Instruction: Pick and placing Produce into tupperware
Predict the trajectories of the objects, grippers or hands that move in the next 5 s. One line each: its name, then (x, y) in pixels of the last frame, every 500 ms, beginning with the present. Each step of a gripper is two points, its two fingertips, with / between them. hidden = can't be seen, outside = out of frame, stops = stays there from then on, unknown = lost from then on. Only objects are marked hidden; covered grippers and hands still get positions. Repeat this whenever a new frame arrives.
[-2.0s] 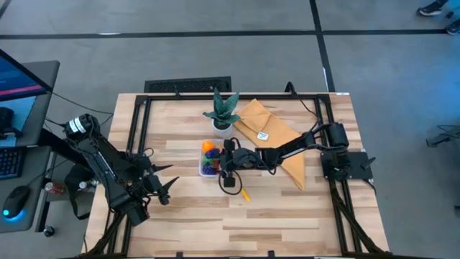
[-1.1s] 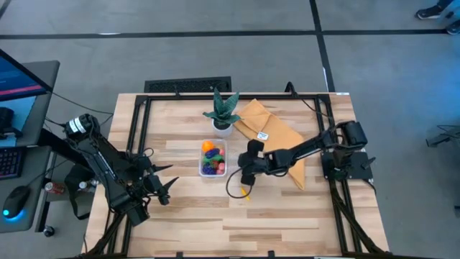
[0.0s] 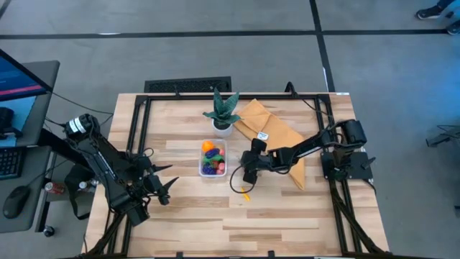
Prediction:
brown toy kiwi: (243, 161) (243, 161) (243, 161) (243, 161) (243, 161) (240, 161) (235, 160) (229, 160) (225, 160) (223, 155) (217, 156)
robot's right gripper: (241, 164)/(244, 155) (242, 163)/(244, 157) (241, 164)/(243, 158) (241, 165)/(243, 158) (241, 165)/(243, 158) (238, 164)/(240, 158) (236, 163)/(237, 156) (227, 165)/(228, 157) (225, 164)/(225, 156) (221, 158)/(222, 151) (215, 160)/(216, 153)

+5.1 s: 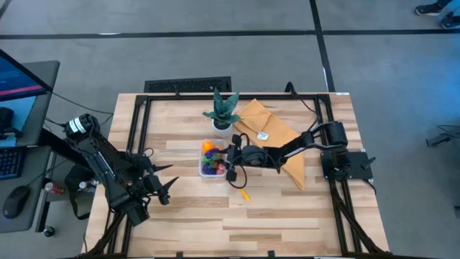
robot's right gripper: (214, 160)/(216, 152) (217, 161)/(218, 153) (216, 165)/(217, 154) (228, 177)/(229, 165) (243, 194)/(246, 182) (245, 198)/(251, 187) (244, 201)/(250, 191) (242, 198)/(248, 188) stops

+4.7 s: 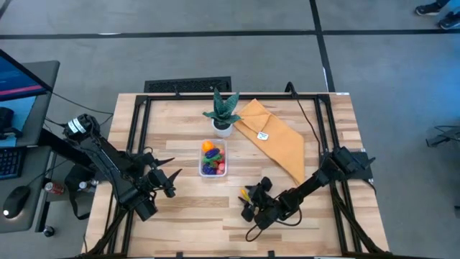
yellow toy banana: (245, 194) (246, 194) (246, 193) (246, 193) (243, 186) (239, 175) (228, 164) (220, 164) (218, 168) (216, 171) (214, 173)
robot's right gripper: (239, 197)/(245, 188) (241, 194)/(244, 189) (241, 194)/(244, 190) (242, 191)/(243, 189) (241, 188)/(242, 187) (236, 172)/(237, 170) (225, 165)/(225, 163) (217, 165)/(218, 163) (209, 165)/(209, 164) stops

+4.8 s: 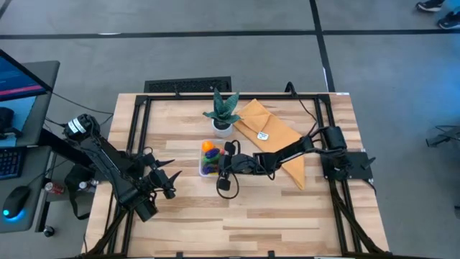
robot's left gripper: (175, 160)/(181, 170) (175, 159)/(181, 169) (177, 157)/(182, 167) (177, 148)/(185, 158) (189, 164)/(196, 176) (205, 186)/(205, 201) (183, 154)/(179, 169) (159, 141)/(159, 155) (154, 134)/(155, 148) (152, 126)/(155, 139) (153, 127)/(156, 141)
robot's right gripper: (209, 167)/(209, 164) (209, 174)/(209, 168) (230, 163)/(231, 157) (238, 170)/(237, 163) (233, 152)/(233, 145) (251, 156)/(249, 149) (272, 152)/(270, 145) (273, 146)/(271, 139) (276, 138)/(274, 132) (277, 130)/(276, 124) (277, 133)/(274, 127)

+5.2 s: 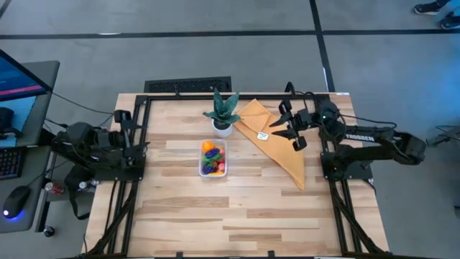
robot's left gripper: (149, 127)/(151, 141) (156, 138)/(156, 152) (168, 138)/(170, 151) (167, 137)/(169, 150) (169, 140)/(170, 153) (170, 141)/(170, 154) (171, 144)/(171, 157) (172, 145)/(171, 158) (165, 138)/(166, 152) (168, 143)/(167, 156) (170, 144)/(169, 157)
robot's right gripper: (272, 132)/(270, 126) (272, 131)/(270, 125) (270, 137)/(268, 131) (299, 149)/(296, 142) (298, 155)/(295, 148) (283, 152)/(282, 146) (283, 154)/(282, 148) (296, 159)/(295, 152) (295, 158)/(294, 151) (294, 171)/(292, 165) (293, 169)/(290, 163)

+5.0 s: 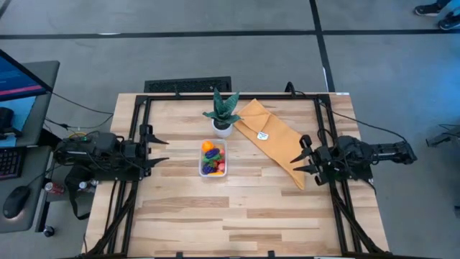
robot's left gripper: (170, 144)/(169, 157) (171, 148)/(170, 161) (167, 157)/(164, 170) (173, 157)/(170, 170) (179, 149)/(178, 161) stops
robot's right gripper: (293, 169)/(290, 163) (293, 168)/(291, 162) (293, 168)/(291, 162) (292, 169)/(290, 163) (290, 160)/(289, 154) stops

